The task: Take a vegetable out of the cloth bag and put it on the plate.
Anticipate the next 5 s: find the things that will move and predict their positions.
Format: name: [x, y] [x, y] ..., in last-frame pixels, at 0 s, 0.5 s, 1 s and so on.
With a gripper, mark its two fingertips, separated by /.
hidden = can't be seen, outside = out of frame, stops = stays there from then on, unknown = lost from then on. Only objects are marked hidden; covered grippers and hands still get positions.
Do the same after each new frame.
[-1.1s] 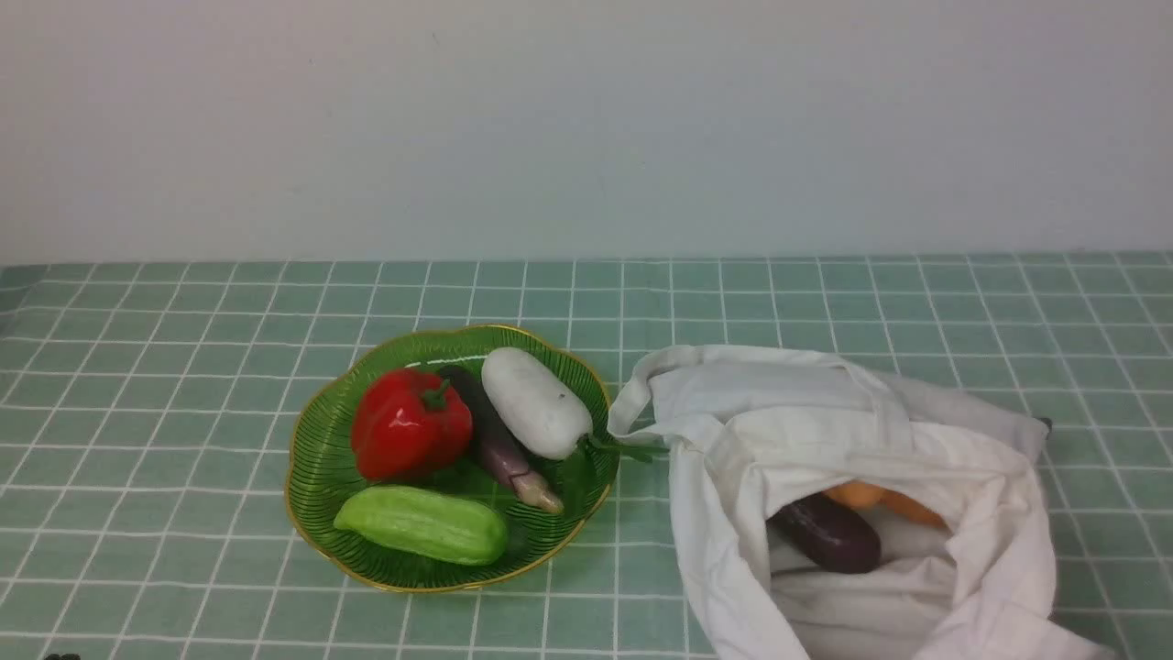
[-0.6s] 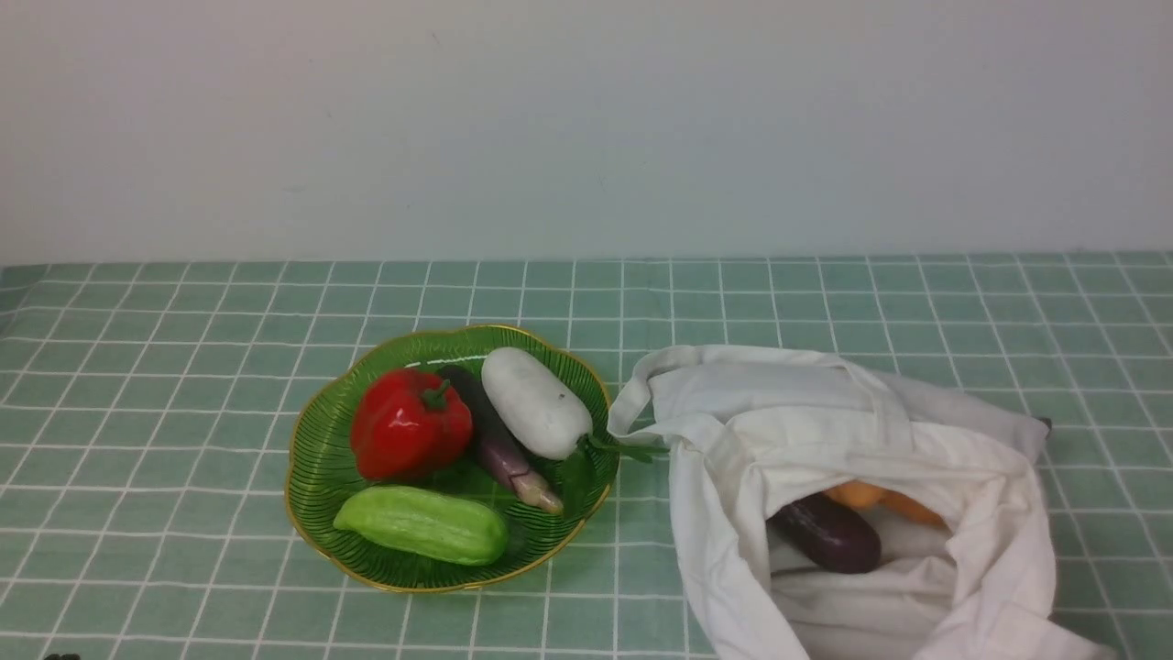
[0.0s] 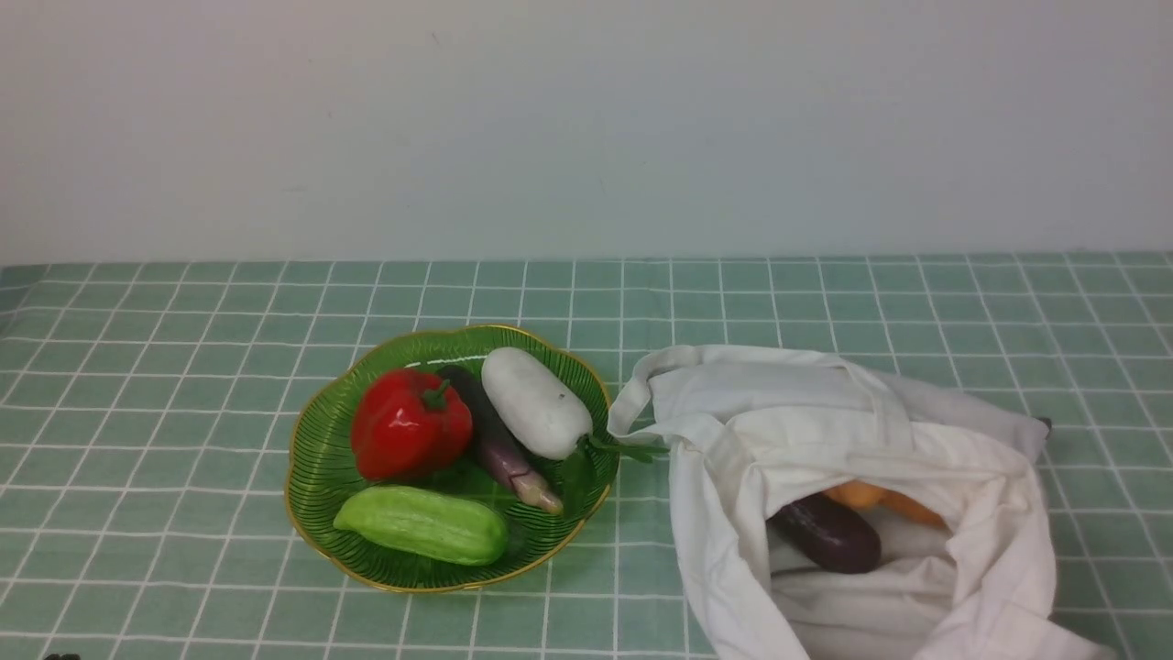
brown potato: [856, 480] [856, 480] [856, 480] [856, 480] [856, 480] [853, 461] [851, 431] [865, 441] [868, 437] [889, 446] [837, 448]
white cloth bag: [854, 510] [854, 510] [854, 510] [854, 510] [854, 510] [855, 494] [856, 468] [854, 473] [850, 472] [848, 480] [847, 486]
short dark purple eggplant: [823, 532] [823, 532] [823, 532] [823, 532] [823, 532] [823, 511] [823, 477] [825, 480] [823, 478] [823, 488] [823, 495]
orange onion: [909, 500] [909, 500] [909, 500] [909, 500] [909, 500] [905, 481] [898, 450] [896, 456] [894, 451] hidden hidden
robot's right gripper: outside outside outside outside [986, 576]/[987, 576] [875, 586]/[919, 574] [796, 420]/[882, 393] [798, 457]/[881, 431] [823, 461]/[878, 445] [904, 534]/[968, 517] [881, 511]/[947, 498]

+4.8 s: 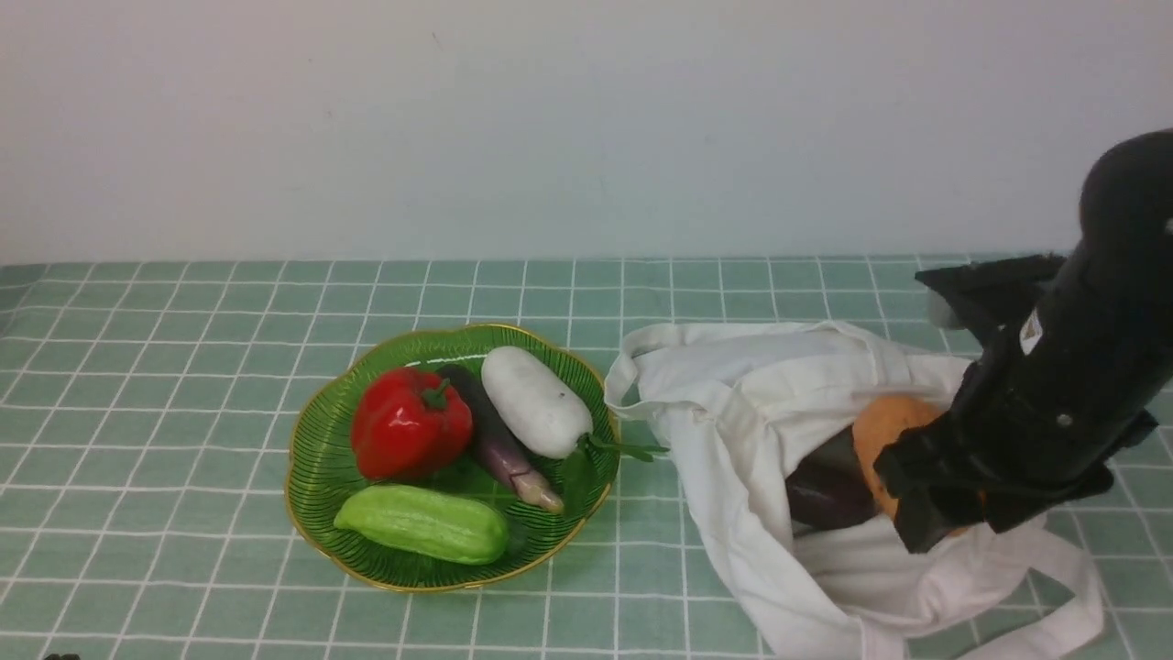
brown potato: [904, 451] [705, 443] [507, 436] [475, 455] stops
red bell pepper: [411, 424] [393, 424] [376, 424] stops
robot's right gripper: [919, 535]/[985, 518] [631, 509]/[685, 484] [473, 513]/[522, 483] [478, 472]/[556, 430] [627, 192]/[641, 186] outside [1120, 499]/[1120, 499] [1120, 502]/[1120, 502] outside outside outside

